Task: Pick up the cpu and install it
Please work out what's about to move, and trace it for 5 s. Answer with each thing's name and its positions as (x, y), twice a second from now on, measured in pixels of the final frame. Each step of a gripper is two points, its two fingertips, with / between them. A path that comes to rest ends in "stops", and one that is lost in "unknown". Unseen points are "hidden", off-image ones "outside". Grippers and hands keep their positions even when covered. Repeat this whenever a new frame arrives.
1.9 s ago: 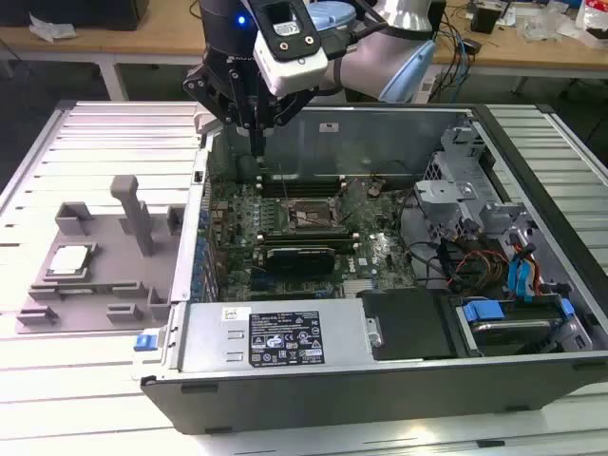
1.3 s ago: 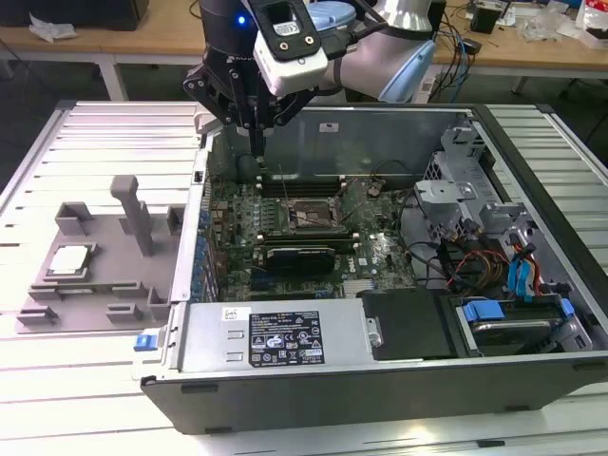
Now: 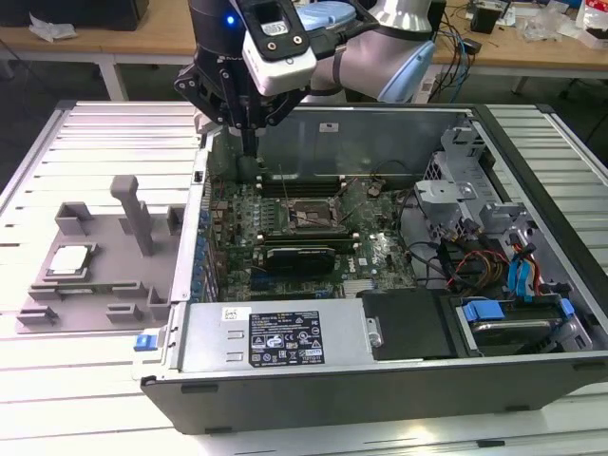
gripper: (253, 156)/(252, 156) (248, 156)/(248, 156) (244, 156)/(244, 156) (238, 156)/(238, 156) (227, 157)/(227, 157) (208, 157)/(208, 157) (202, 157)/(202, 157) (194, 156)/(193, 156) (181, 156)/(180, 156) (167, 155)/(167, 155) (152, 155)/(151, 155)

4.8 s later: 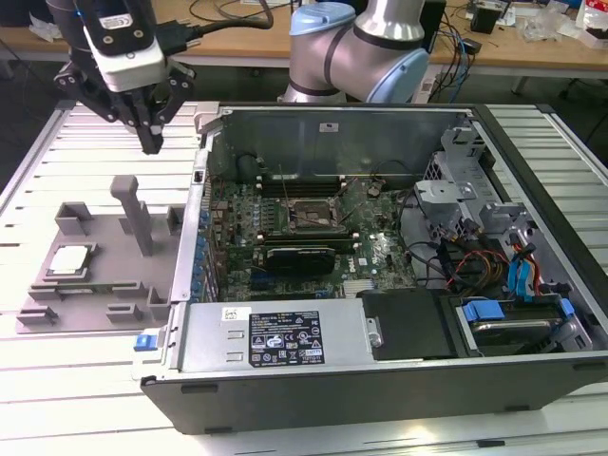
gripper: (158, 155)/(157, 155) (142, 155)/(142, 155) (122, 155)/(122, 155) (99, 158)/(99, 158) (83, 164)/(82, 164) (75, 174)/(74, 174) (74, 184)/(73, 184) (72, 190)/(72, 190) stops

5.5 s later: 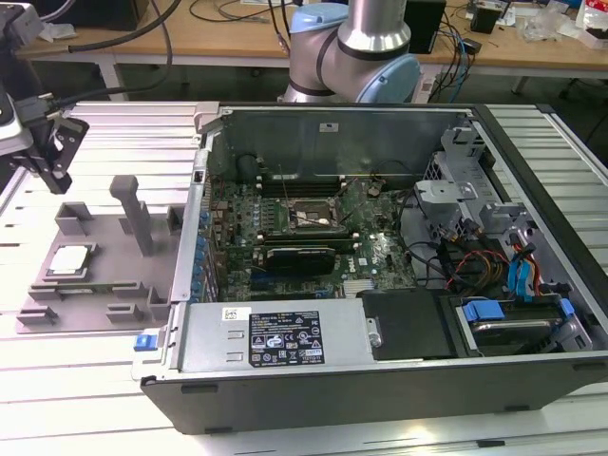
gripper: (71, 195)/(70, 195) (71, 198)/(70, 198) (71, 204)/(71, 204) (71, 211)/(71, 211) (67, 218)/(67, 218) (68, 227)/(68, 227) (68, 235)/(67, 235) (67, 241)/(67, 241) (66, 246)/(65, 246) (67, 249)/(66, 249) (80, 249)/(53, 249)

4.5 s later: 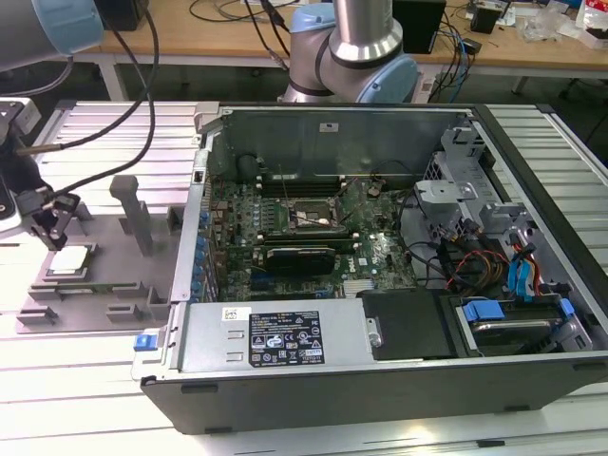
gripper: (67, 249)/(66, 249) (80, 249)/(53, 249) (83, 250)/(51, 250) (88, 258)/(57, 257) (91, 259)/(55, 259) (95, 261)/(60, 261) stops

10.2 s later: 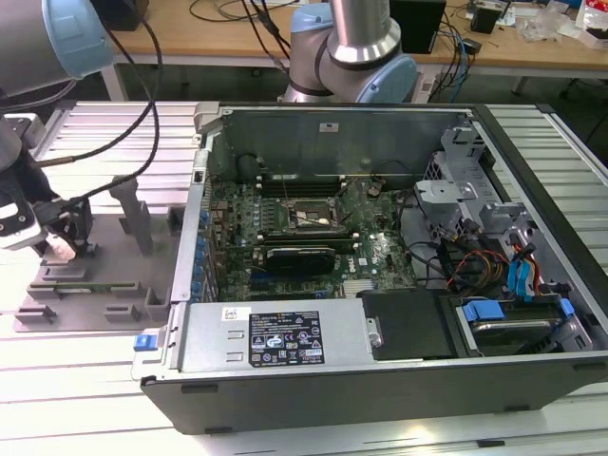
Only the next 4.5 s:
silver CPU chip: (61, 249) (51, 236) (43, 225) (40, 222) (36, 217) (33, 212) (29, 208) (26, 204) (23, 199) (19, 195)
gripper: (85, 251)/(53, 252) (75, 236)/(42, 237) (73, 232)/(39, 233) (71, 230)/(37, 231) (67, 222)/(32, 224) (64, 218)/(29, 220) (63, 216)/(27, 217) (60, 213)/(24, 214) (56, 206)/(19, 208) (53, 201)/(16, 203)

